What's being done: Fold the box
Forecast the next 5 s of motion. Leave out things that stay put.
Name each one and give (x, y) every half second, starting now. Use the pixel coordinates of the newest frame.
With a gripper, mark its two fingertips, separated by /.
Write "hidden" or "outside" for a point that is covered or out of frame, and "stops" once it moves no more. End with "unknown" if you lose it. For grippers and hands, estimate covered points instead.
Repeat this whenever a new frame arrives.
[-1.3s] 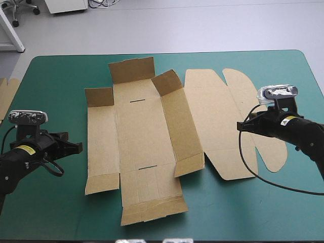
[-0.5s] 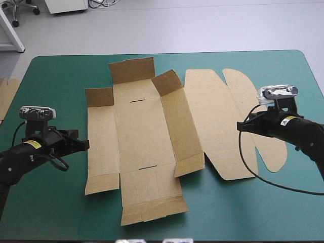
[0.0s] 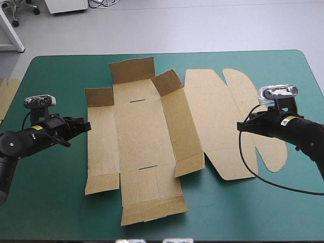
left gripper: (60, 120)/(83, 120) (69, 129)/(81, 131) (78, 137)/(80, 142) (87, 146)/(80, 153) (96, 149)/(88, 156) (99, 151)/(93, 157) (108, 148)/(102, 154) (116, 149)/(112, 152) (114, 147)/(111, 149) (112, 144)/(110, 145) (111, 128)/(109, 128)

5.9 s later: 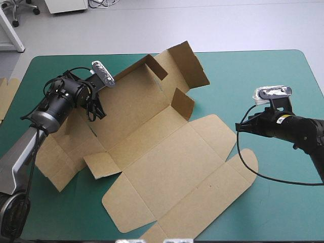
brown cardboard box: (148, 146) (172, 161) (158, 166) (151, 170) (154, 169) (154, 170) (154, 171) stops
left gripper: (94, 103)/(92, 101) (119, 105)/(117, 102) (118, 109)/(116, 106) (123, 115)/(121, 112) (124, 121)/(123, 118) (125, 124)/(124, 121) stops
right gripper: (249, 117)/(267, 116) (250, 118)/(268, 116) (250, 118)/(268, 116) (248, 118)/(267, 116) (243, 114)/(262, 112) (236, 90)/(255, 86) (222, 78)/(237, 76) (220, 86)/(232, 84) (220, 98)/(229, 96) (214, 111)/(220, 110) (206, 124)/(210, 124)

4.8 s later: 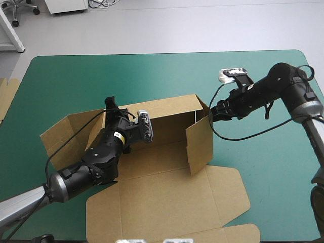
left gripper: (125, 125)/(124, 121) (125, 125)/(124, 121) (125, 125)/(124, 121) (125, 125)/(124, 121) (125, 125)/(124, 121) (124, 125)/(123, 121) (124, 124)/(123, 121) (124, 124)/(123, 121) (124, 124)/(123, 121) (124, 128)/(121, 119) (130, 140)/(120, 119)
right gripper: (208, 119)/(213, 118) (204, 131)/(207, 131) (200, 140)/(202, 141) (199, 139)/(201, 141) (198, 141)/(200, 143) (191, 137)/(193, 137) (185, 134)/(191, 130) (184, 132)/(195, 125) (187, 131)/(198, 125) (192, 129)/(195, 127) (192, 129)/(195, 127)

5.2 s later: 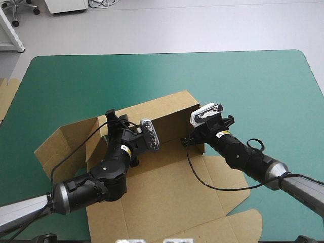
brown cardboard box: (151, 171) (151, 171) (151, 171) (151, 171) (160, 169) (175, 167) (175, 165) (176, 164) (178, 161) (177, 161) (176, 160)
left gripper: (132, 145)/(120, 119) (133, 139)/(117, 115) (132, 120)/(106, 97) (71, 78)/(37, 70) (48, 71)/(21, 65) (54, 70)/(30, 65) (52, 69)/(28, 64) stops
right gripper: (192, 129)/(195, 127) (192, 129)/(195, 127) (192, 129)/(195, 127) (192, 129)/(195, 127) (201, 127)/(204, 125) (215, 121)/(219, 119) (214, 114)/(217, 113) (211, 108)/(214, 107) (203, 104)/(206, 103) (201, 99)/(206, 95) (199, 93)/(205, 87)

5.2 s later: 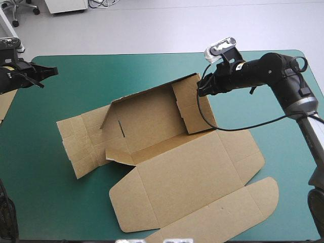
brown cardboard box: (175, 160) (175, 160) (175, 160) (175, 159) (173, 157) (169, 155) (166, 154) (169, 156) (182, 139) (184, 109) (184, 96)
left gripper: (52, 69)/(27, 64) (52, 69)/(27, 64) (52, 69)/(27, 64) (52, 69)/(27, 64) (52, 69)/(27, 64) (52, 69)/(28, 65) (52, 70)/(28, 65) (52, 70)/(28, 66) (53, 71)/(29, 66) (53, 71)/(32, 67) (70, 74)/(63, 72)
right gripper: (198, 91)/(205, 84) (202, 107)/(205, 101) (198, 111)/(200, 108) (195, 112)/(197, 109) (191, 109)/(193, 106) (187, 108)/(191, 106) (180, 103)/(188, 101) (184, 104)/(194, 100) (208, 87)/(212, 85) (236, 65)/(240, 64) (246, 57)/(249, 56)

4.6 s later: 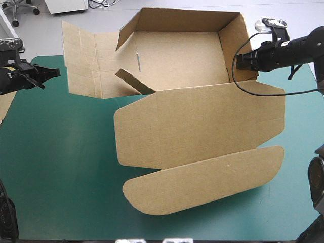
brown cardboard box: (184, 105) (184, 95) (182, 96) (183, 100) (184, 104) (185, 105) (184, 108) (184, 110) (192, 121) (189, 122) (186, 124)
left gripper: (53, 71)/(32, 67) (72, 74)/(67, 73) (89, 74)/(88, 72) (98, 70)/(97, 69) (106, 66)/(105, 65) (118, 64)/(117, 63) (117, 62)/(116, 61) (118, 61)/(118, 59) (120, 61)/(120, 59) (109, 72)/(109, 69) (99, 82)/(98, 80)
right gripper: (240, 62)/(244, 61) (246, 56)/(249, 55) (244, 58)/(248, 57) (242, 60)/(246, 59) (240, 62)/(244, 60) (238, 63)/(241, 62) (232, 64)/(236, 63) (229, 66)/(233, 65) (229, 73)/(232, 72) (229, 75)/(232, 74) (228, 78)/(232, 76)

